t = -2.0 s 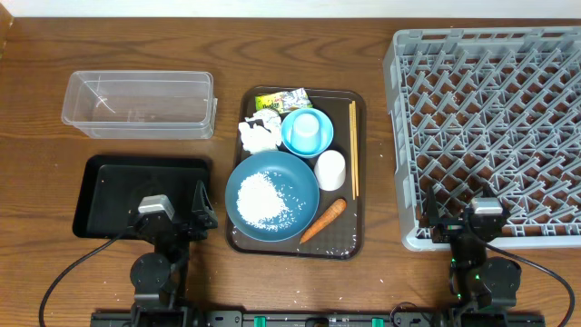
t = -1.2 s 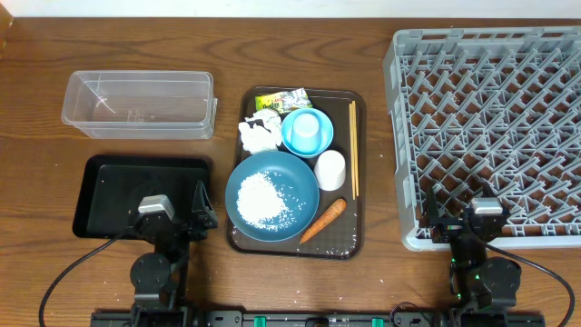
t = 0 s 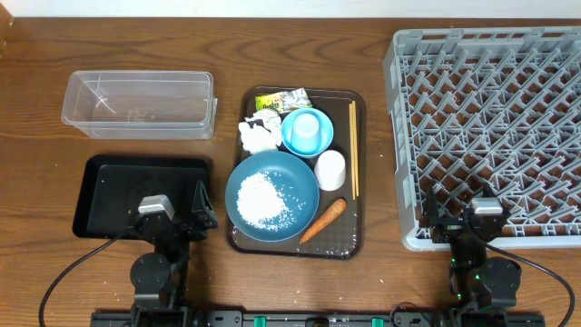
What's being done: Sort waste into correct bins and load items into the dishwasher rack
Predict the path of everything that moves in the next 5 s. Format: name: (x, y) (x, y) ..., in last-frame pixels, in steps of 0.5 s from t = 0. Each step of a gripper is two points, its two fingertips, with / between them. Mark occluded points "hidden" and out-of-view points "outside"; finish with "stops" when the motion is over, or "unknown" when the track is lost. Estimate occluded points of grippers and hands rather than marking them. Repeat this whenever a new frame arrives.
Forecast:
robot's left gripper: (155, 190)/(199, 182) (155, 190)/(199, 182) (156, 190)/(200, 182) (223, 197)/(246, 200) (249, 215)/(257, 212) (259, 221)/(263, 227) (213, 203)/(242, 188) (194, 198)/(240, 190) (232, 210)/(281, 212) (280, 202)/(326, 214) (293, 201)/(329, 210)

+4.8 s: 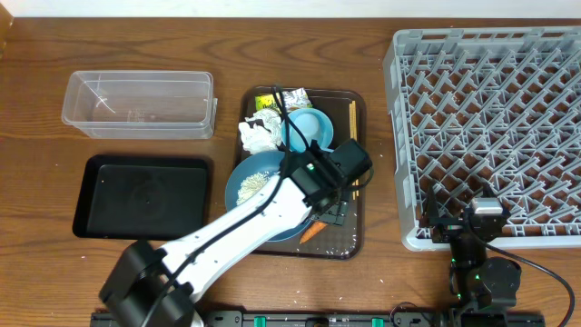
large blue plate: (271, 195) (271, 195) (271, 195) (271, 195) (261, 213) (270, 202) (239, 185) (196, 168) (162, 167) (151, 168) (152, 167)
pile of white rice: (261, 200) (261, 200) (261, 200) (261, 200) (254, 215) (261, 200) (237, 199) (203, 190) (173, 189) (162, 189) (156, 190)
robot's left gripper: (289, 199)/(330, 209) (294, 206)/(325, 214) (288, 218)/(315, 223) (295, 220)/(310, 223) (304, 221)/(305, 221) (310, 207)/(311, 207) (279, 185)/(280, 185) (237, 160)/(238, 159) (186, 140)/(187, 140) (171, 136)/(172, 135) (154, 136)/(155, 135)

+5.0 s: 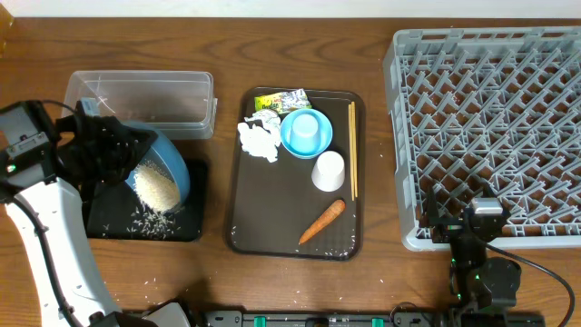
large blue plate: (152, 167) (151, 163) (158, 169) (157, 173) (156, 173) (153, 169) (156, 171) (162, 178) (166, 185) (171, 197) (189, 201)
pile of white rice: (156, 190) (155, 194) (158, 209) (158, 213) stops
robot's left gripper: (154, 136)/(155, 135) (149, 136)/(149, 135) (151, 141)/(151, 140) (144, 146)/(144, 145) (143, 144)/(143, 143) (143, 143)/(143, 142) (144, 141)/(144, 140) (150, 148)/(150, 148) (157, 158)/(157, 157) (174, 185)/(175, 185) (204, 193)/(204, 193)

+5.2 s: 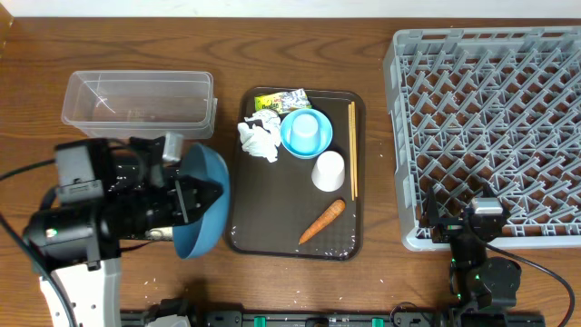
large blue plate: (200, 201) (222, 199) (246, 194) (263, 191) (271, 196) stops
robot's left gripper: (221, 190)/(222, 190) (258, 189)/(259, 189) (288, 185)/(289, 185) (312, 189)/(313, 190) (303, 185)/(313, 186) (306, 188)/(318, 189) (304, 197)/(334, 203) (279, 192)/(319, 200) (259, 191)/(300, 197) (271, 204)/(313, 210) (295, 222)/(336, 225)

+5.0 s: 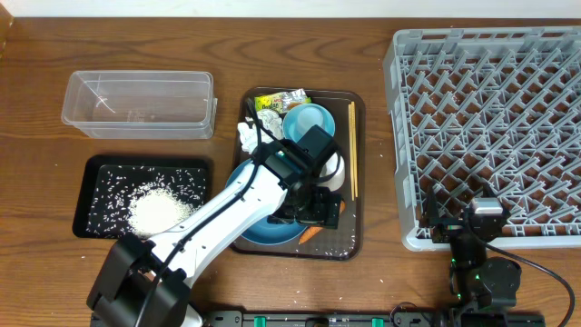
robot's left gripper: (295, 222)/(336, 225) (314, 228)/(352, 235) (264, 207)/(305, 205) (218, 200)/(262, 189) (211, 197)/(254, 185) stops
robot's right gripper: (430, 185)/(482, 184) (430, 185)/(482, 184) (430, 185)/(482, 184) (430, 185)/(482, 184) (430, 185)/(482, 184) (430, 185)/(482, 184) (430, 185)/(482, 184) (430, 185)/(482, 184) (430, 185)/(482, 184) (407, 191)/(445, 184) (378, 225)/(387, 213)

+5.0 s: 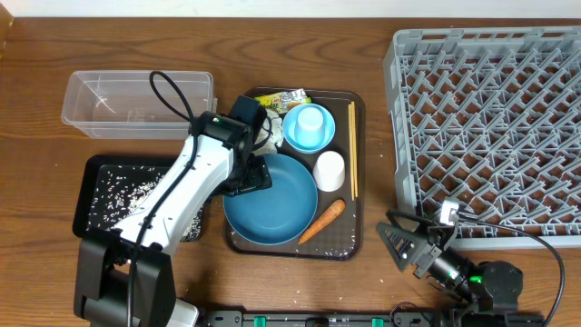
pinkish white cup: (329, 171) (329, 171) (329, 171) (329, 171) (329, 171) (329, 171) (329, 172) (346, 161) (415, 104) (470, 118) (525, 132)
robot's right gripper: (378, 225)/(387, 213) (392, 233)/(399, 203) (369, 156)/(405, 154) (328, 146)/(372, 139) (314, 154)/(354, 149) (305, 165)/(344, 159) (315, 171)/(343, 167) (323, 163)/(349, 161) (445, 93)/(476, 101) outside (564, 106)/outside

